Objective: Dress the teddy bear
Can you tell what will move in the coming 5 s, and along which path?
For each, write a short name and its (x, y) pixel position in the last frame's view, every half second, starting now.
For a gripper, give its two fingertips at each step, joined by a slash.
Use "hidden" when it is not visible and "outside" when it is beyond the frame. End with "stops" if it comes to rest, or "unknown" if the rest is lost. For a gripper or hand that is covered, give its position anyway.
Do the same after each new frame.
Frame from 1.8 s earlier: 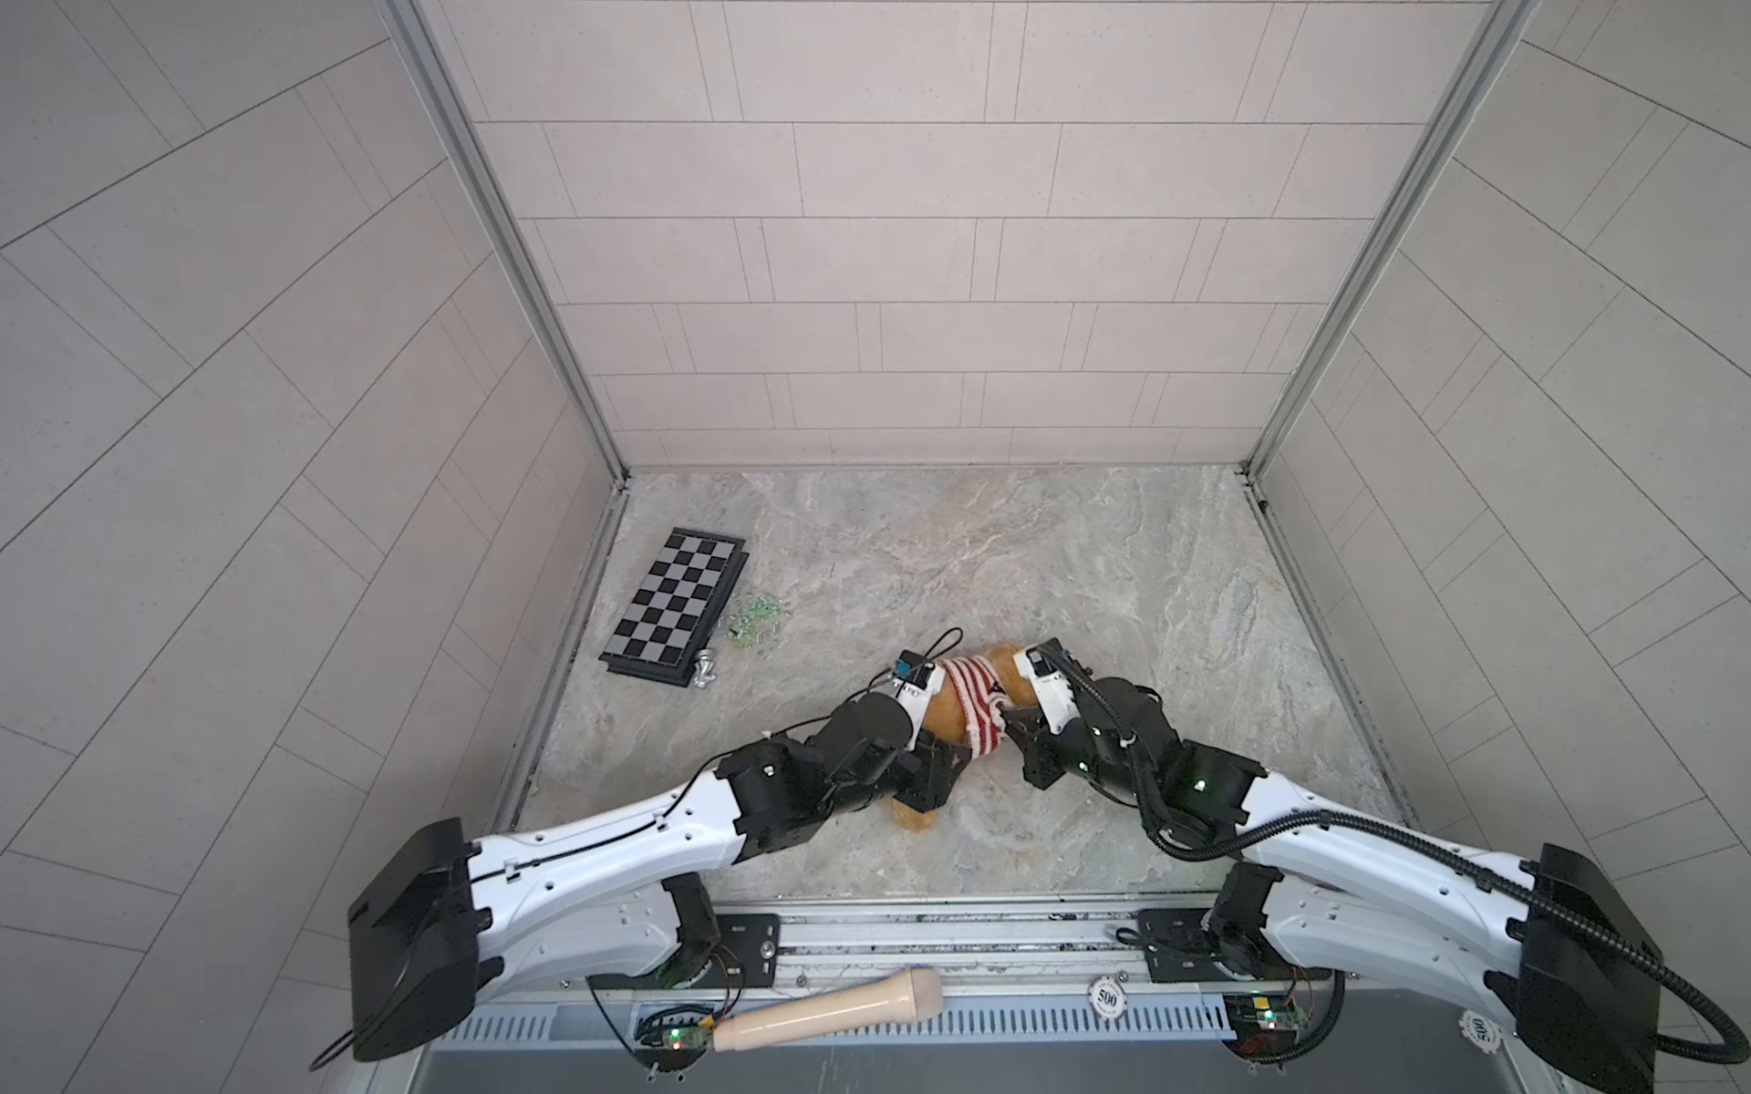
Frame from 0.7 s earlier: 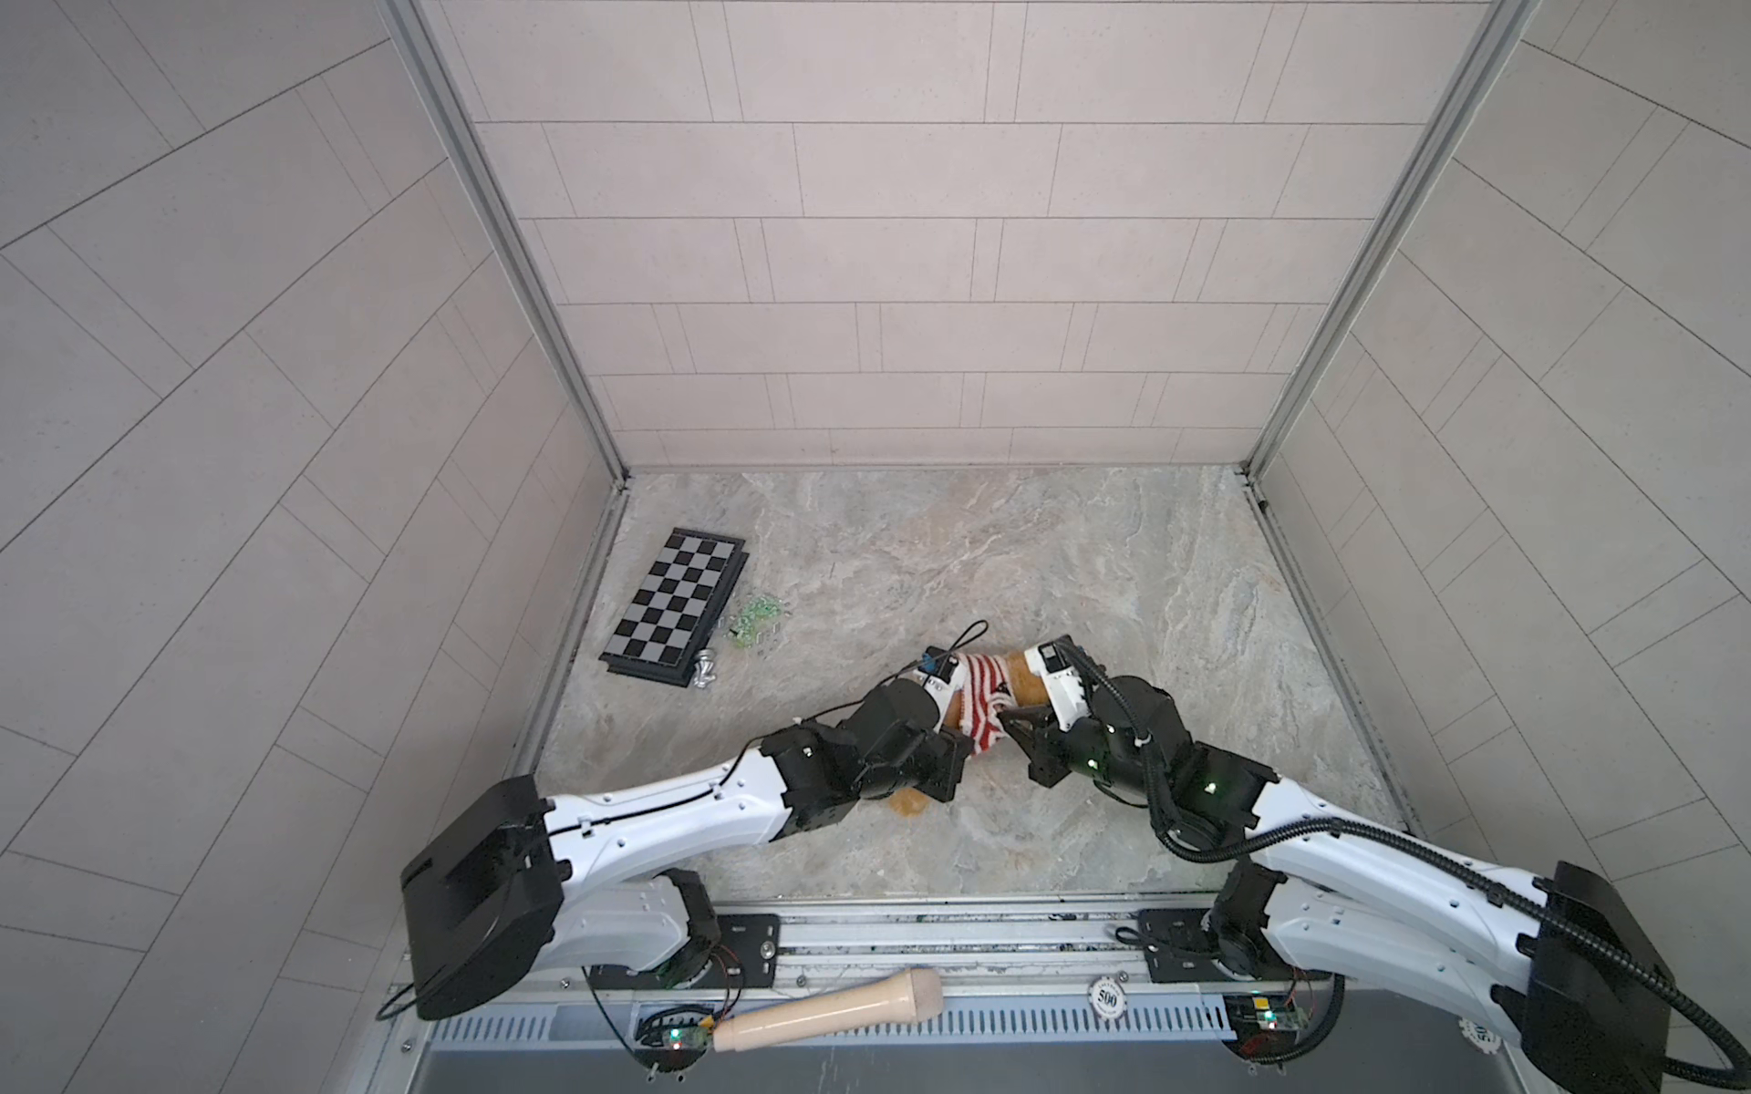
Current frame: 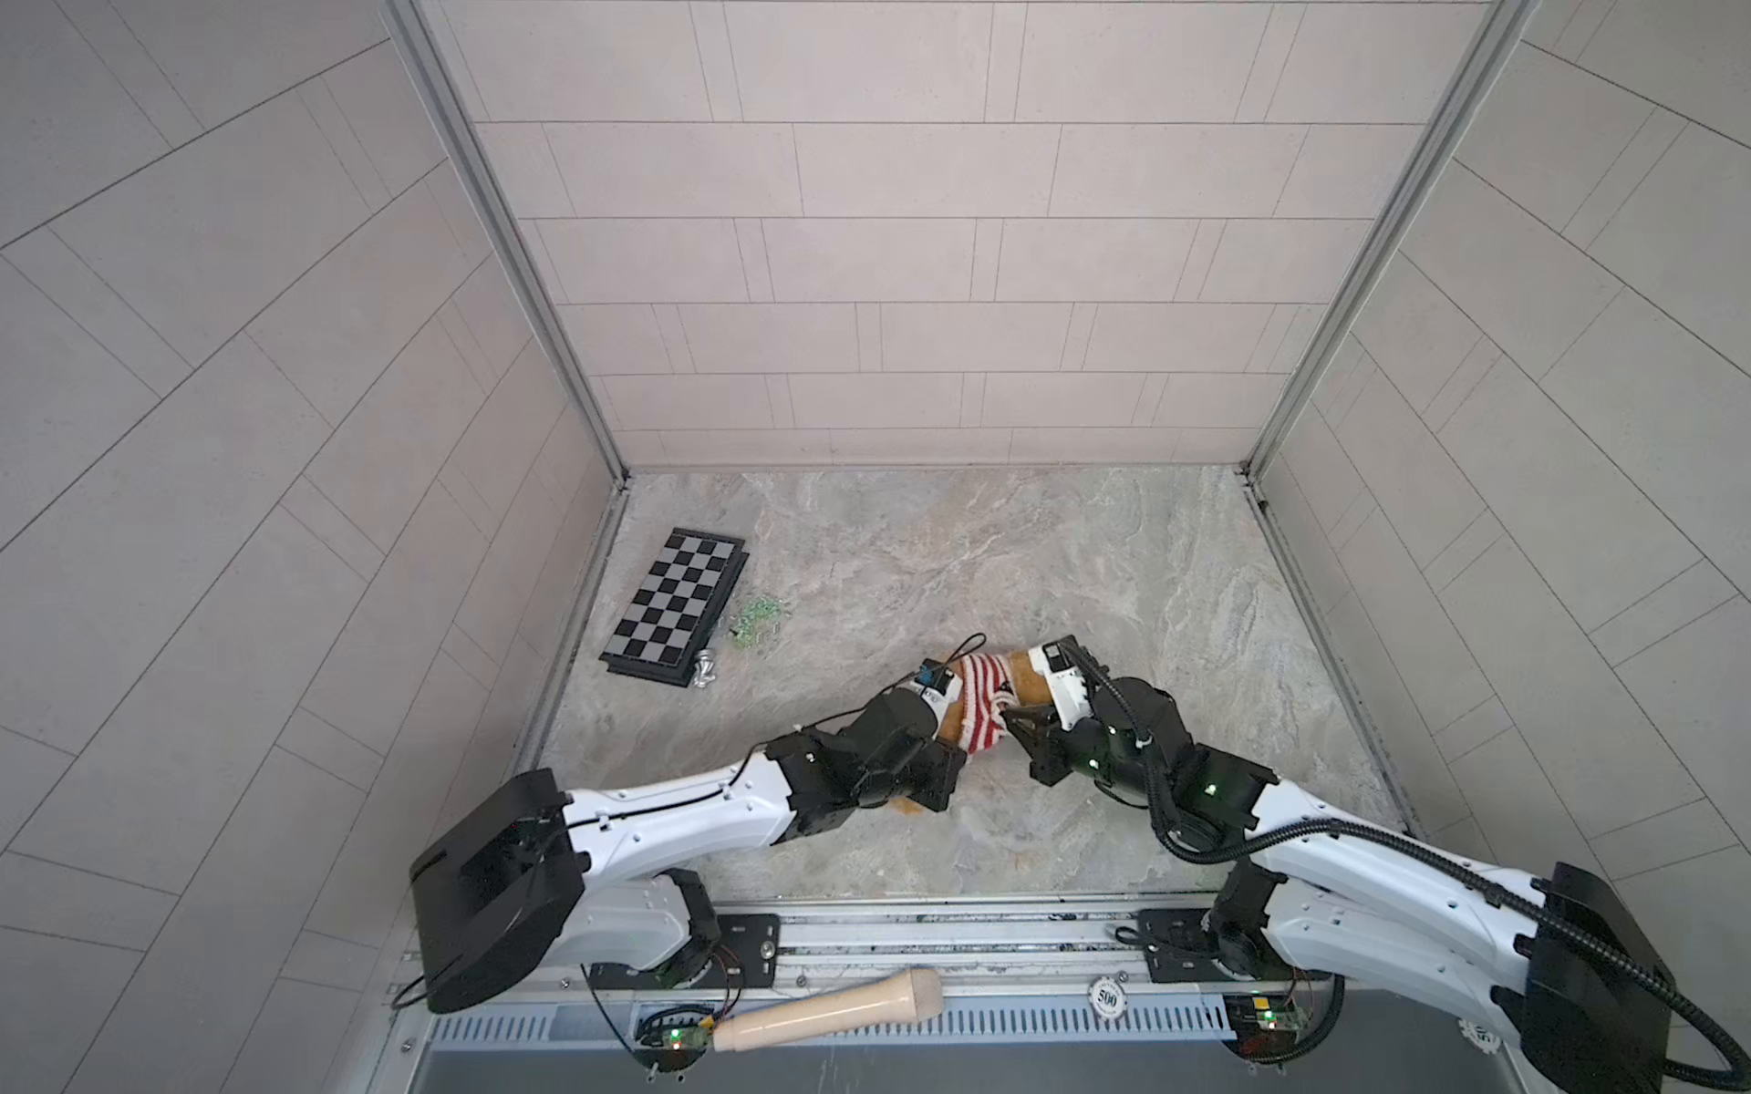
brown teddy bear: (974, 711) (974, 711) (977, 708) (988, 705) (999, 704) (1004, 700) (1004, 702) (1004, 718) (1002, 728) stops
right gripper: (999, 714)/(1004, 706) (1001, 711)/(1007, 703) (1004, 711)/(1010, 703) (1006, 712)/(1011, 703) (1012, 713)/(1018, 703) (1018, 714)/(1024, 703) (1008, 716)/(1014, 705) (1001, 728)/(1008, 717) (994, 744)/(1002, 734) stops

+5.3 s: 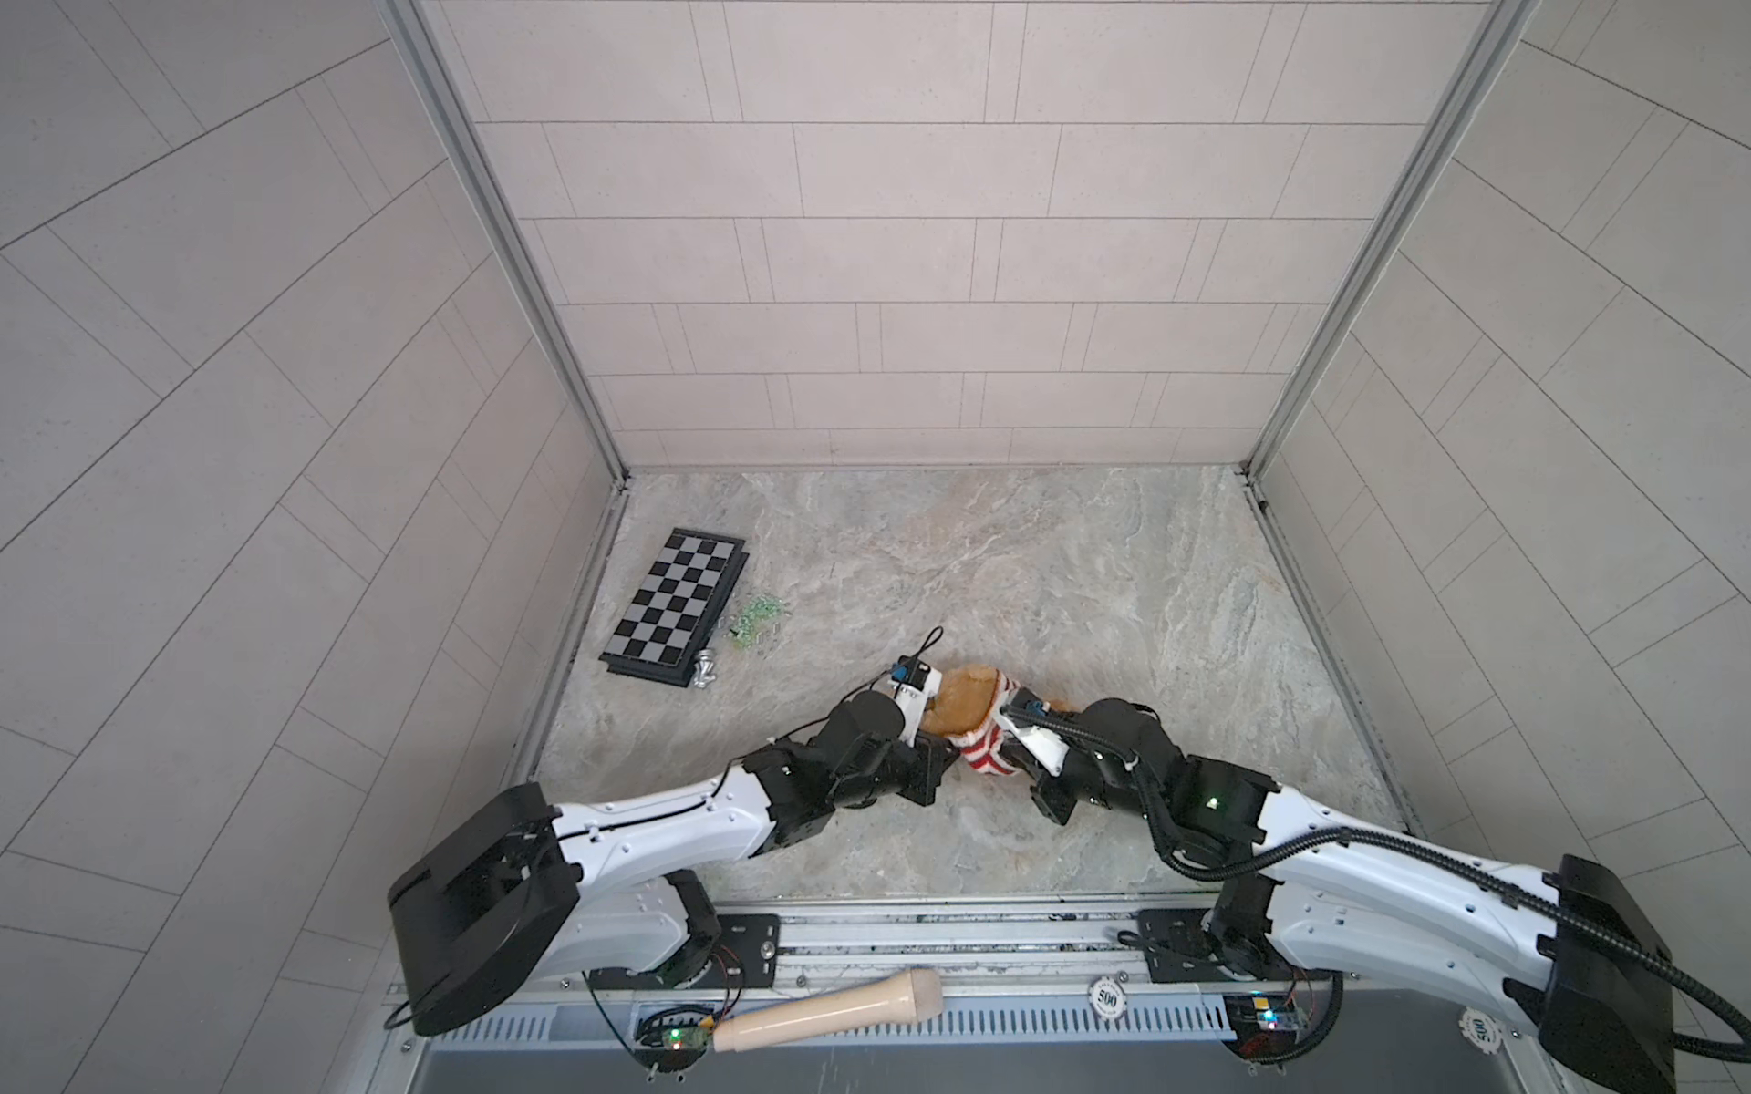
right gripper: (996, 752)/(1004, 741) (1007, 738)/(1015, 728) (1000, 741)/(1008, 732) (989, 743)/(998, 735) (982, 760)/(991, 749) (980, 763)/(990, 751) (995, 742)/(1005, 732) (1020, 719)/(1028, 711) (1028, 709)/(1036, 701) (1034, 700)/(1042, 692) (1010, 703)/(1018, 695)

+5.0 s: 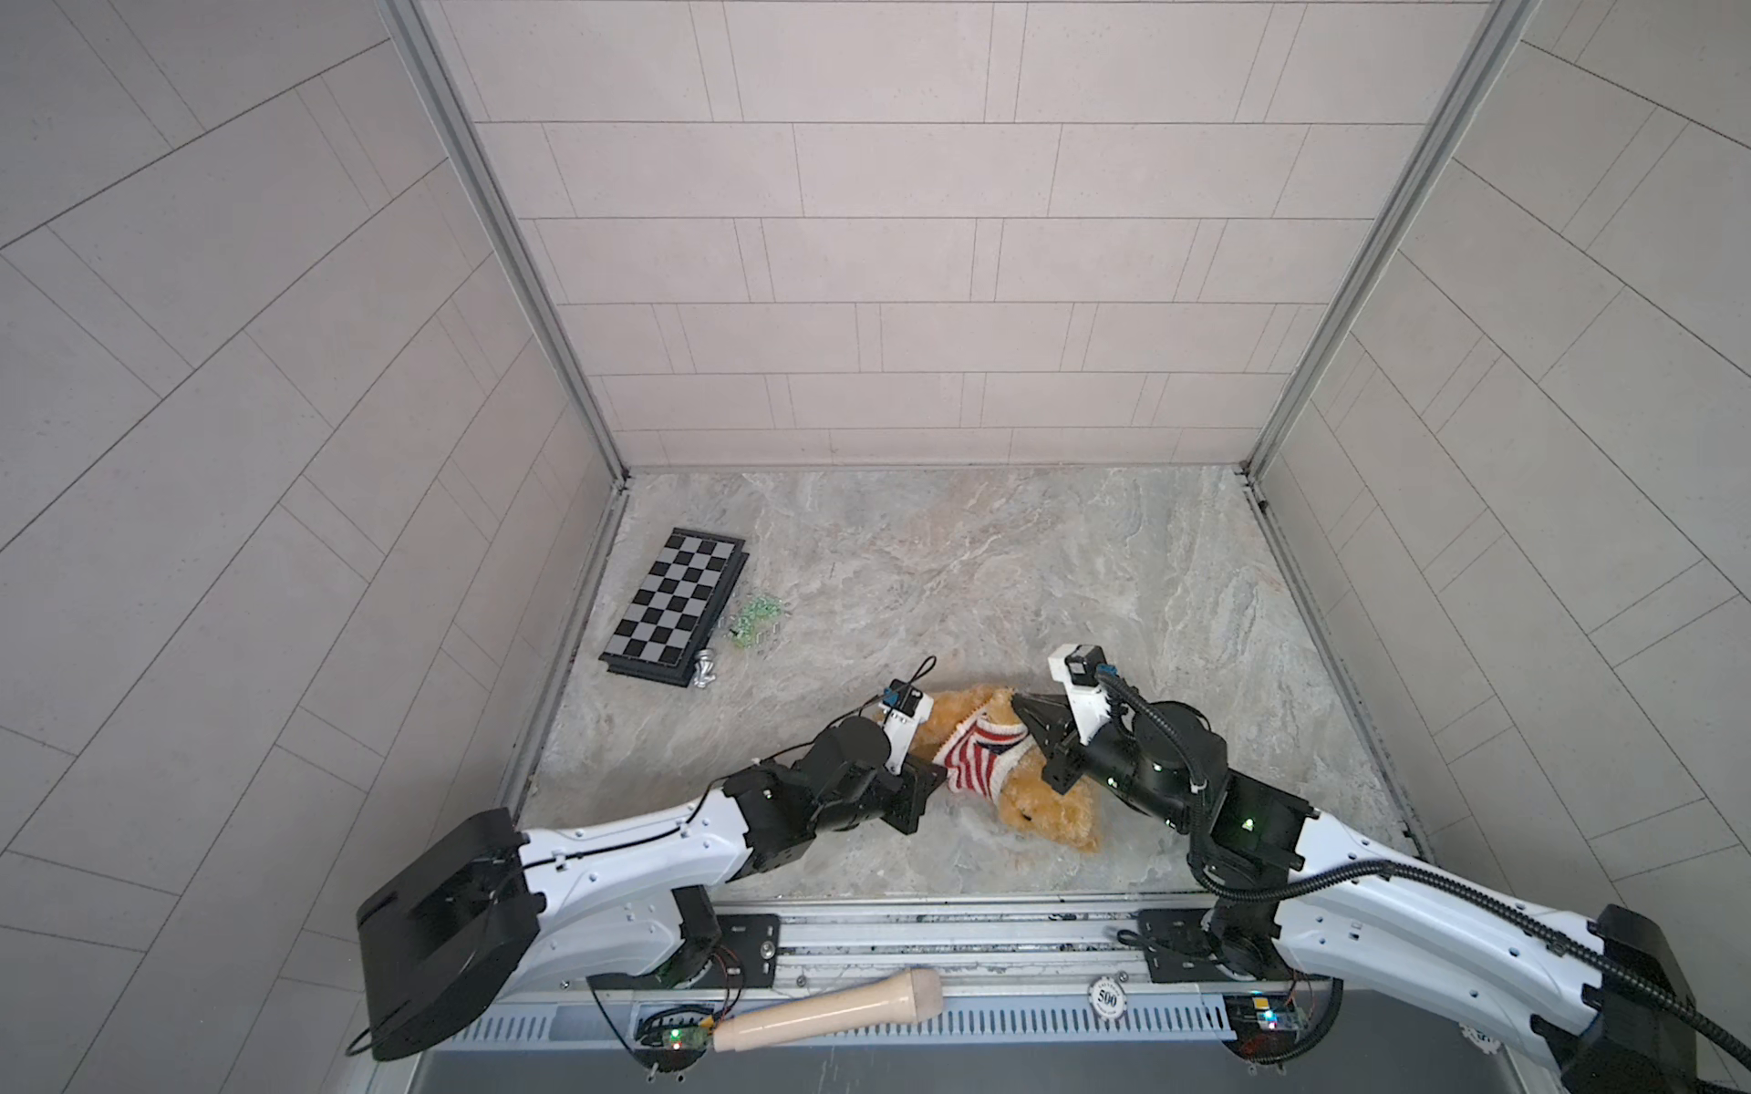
brown teddy bear: (996, 755) (1000, 753) (999, 758) (989, 757) (986, 751) (988, 749) (988, 749) (988, 749) (971, 746) (960, 728) (953, 721)
red and white striped sweater: (985, 752) (990, 746) (987, 752) (977, 749) (976, 742) (980, 738) (982, 738) (982, 738) (963, 737) (958, 720) (954, 717)
left gripper: (941, 763)/(947, 771) (947, 765)/(953, 773) (946, 770)/(952, 780) (941, 745)/(943, 763) (943, 716)/(942, 737) (952, 697)/(949, 717) (949, 728)/(947, 741) (997, 700)/(988, 718) (975, 686)/(970, 705) (951, 684)/(948, 701) (938, 681)/(935, 699)
right gripper: (1010, 703)/(1018, 695) (1025, 690)/(1033, 682) (1024, 683)/(1032, 674) (1018, 682)/(1043, 667) (1028, 696)/(1064, 675) (1040, 722)/(1078, 697) (1034, 744)/(1067, 711) (1027, 778)/(1060, 743) (1024, 783)/(1056, 748) (1035, 707)/(1061, 690) (1019, 711)/(1043, 696)

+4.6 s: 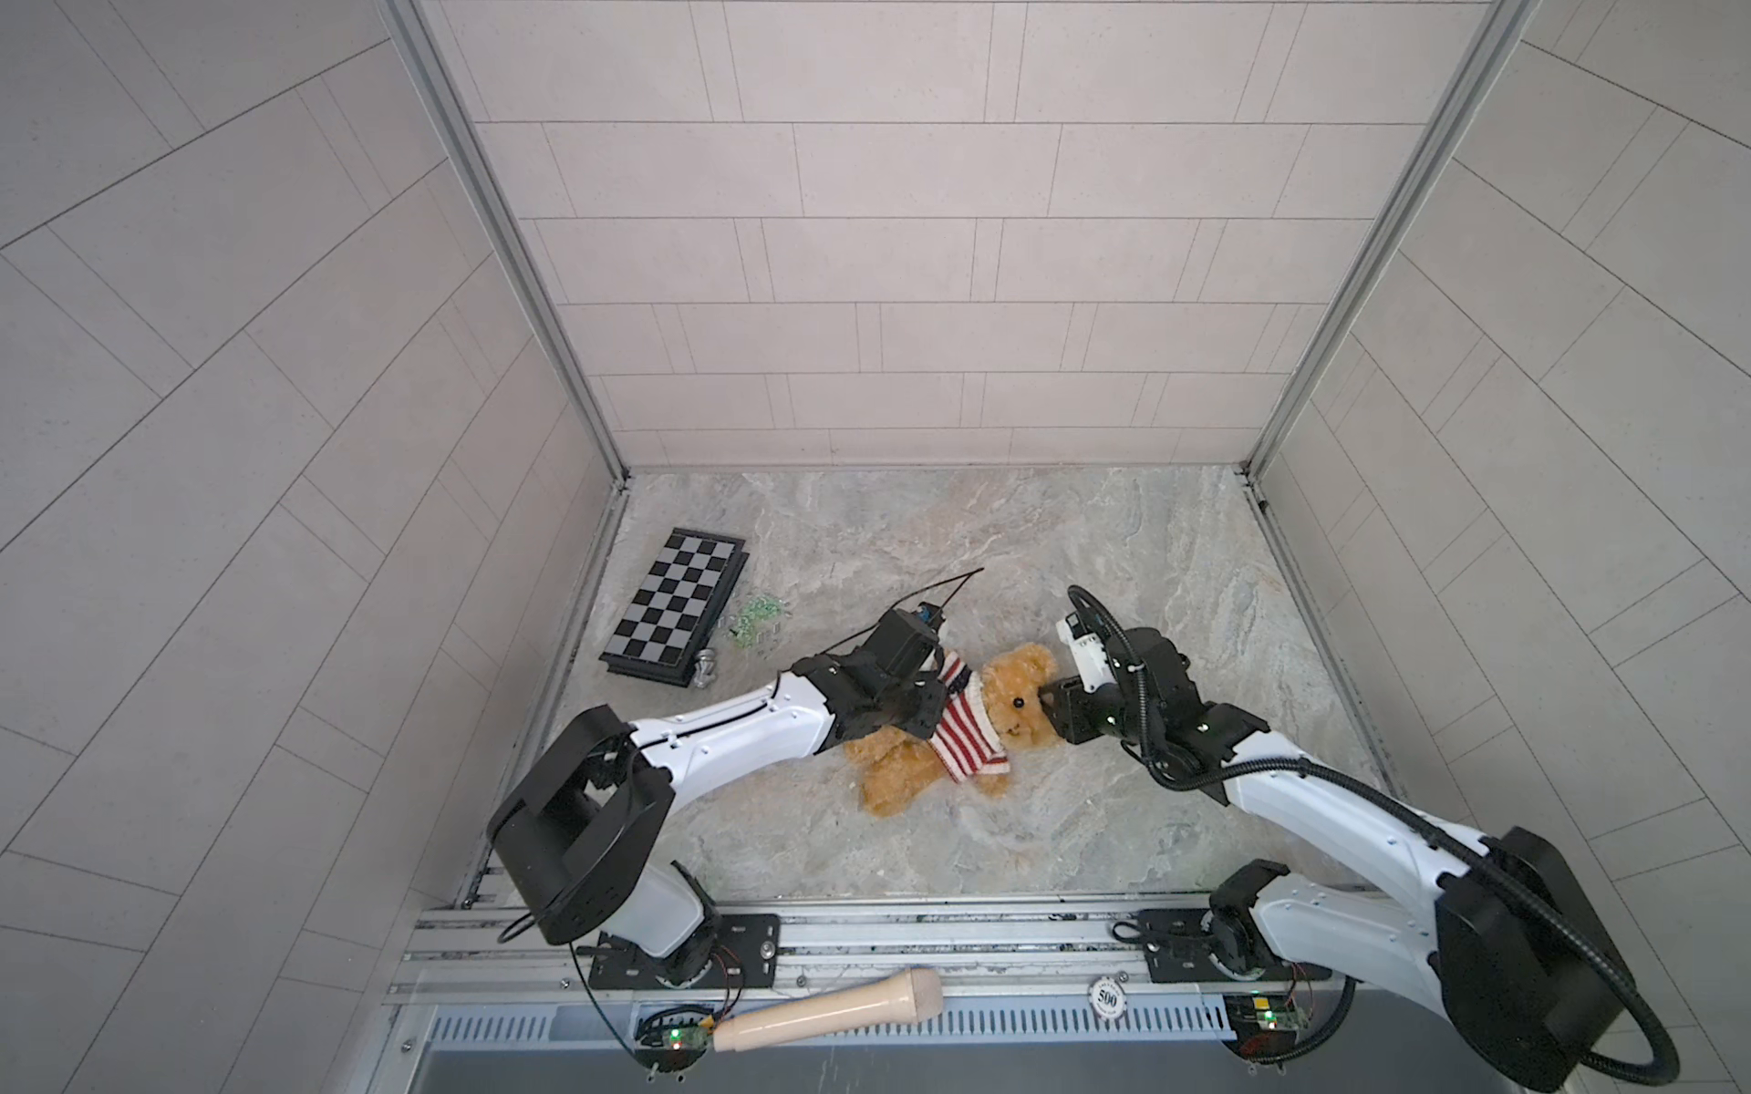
brown teddy bear: (958, 725) (952, 720) (946, 715) (943, 712) (955, 717) (960, 719) (966, 722) (970, 722) (969, 720) (976, 707) (985, 692)
left gripper: (947, 684)/(944, 700) (936, 681)/(933, 698) (925, 678)/(922, 696) (919, 681)/(916, 700) (930, 711)/(928, 728) (934, 707)/(932, 723) (938, 703)/(936, 719) (957, 718)/(954, 732) (965, 711)/(965, 727) (955, 716)/(956, 730) (941, 725)/(944, 736)
right gripper: (1037, 692)/(1061, 678) (1014, 716)/(1038, 701) (992, 741)/(1015, 723) (978, 757)/(999, 738) (996, 738)/(1012, 725) (1010, 745)/(1026, 732) (1023, 752)/(1040, 738) (1026, 745)/(1040, 731) (1022, 735)/(1033, 724) (1013, 722)/(1023, 712) (1004, 708)/(1012, 700)

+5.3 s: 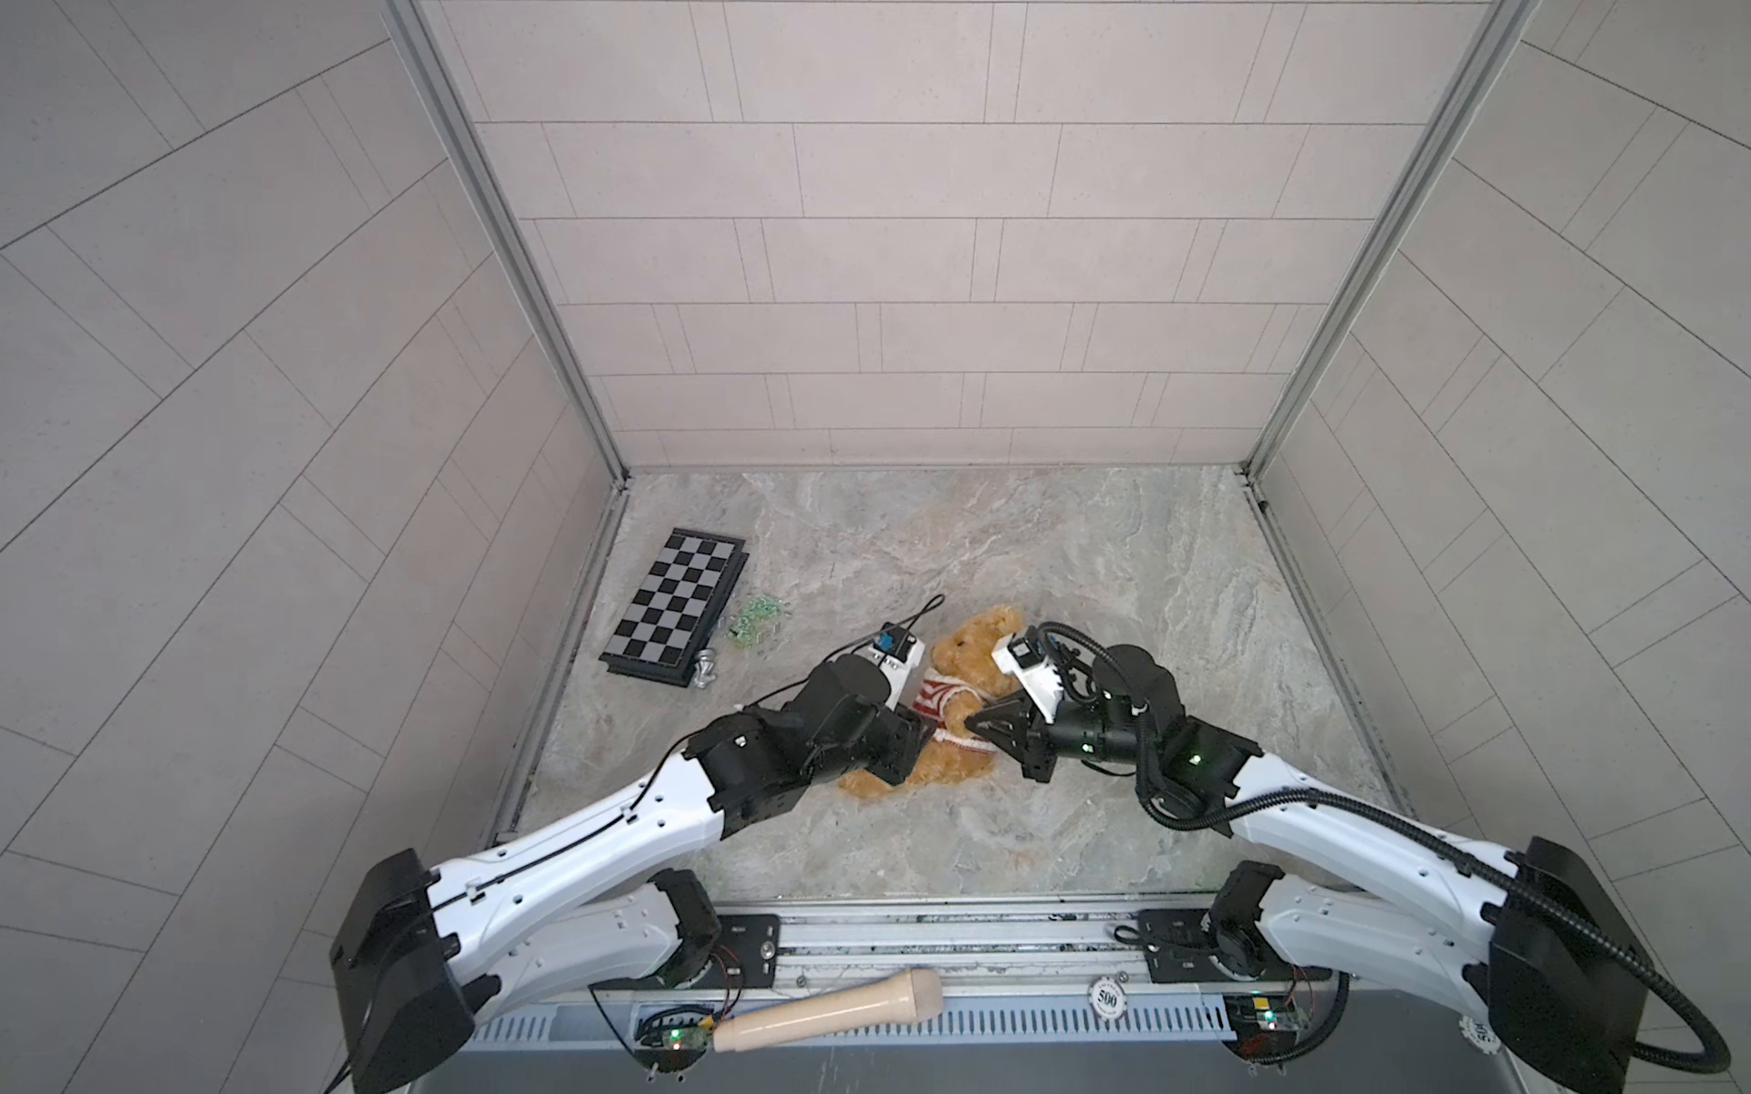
red and white striped sweater: (947, 708) (933, 692) (944, 692) (938, 682) (932, 671) stops
left gripper: (928, 719)/(930, 730) (914, 736)/(919, 749) (963, 758)/(971, 774) (865, 719)/(898, 726) (767, 680)/(825, 678) (698, 658)/(779, 649) (661, 651)/(757, 635) (656, 650)/(751, 629) (659, 642)/(751, 618) (656, 632)/(746, 606) (653, 632)/(744, 604)
right gripper: (963, 722)/(971, 714) (955, 703)/(966, 695) (990, 681)/(1004, 670) (1031, 670)/(1066, 668) (1073, 658)/(1127, 666) (1117, 646)/(1189, 654) (1152, 632)/(1237, 641) (1153, 622)/(1244, 634) (1142, 621)/(1233, 631) (1134, 620)/(1224, 628) (1133, 610)/(1220, 618)

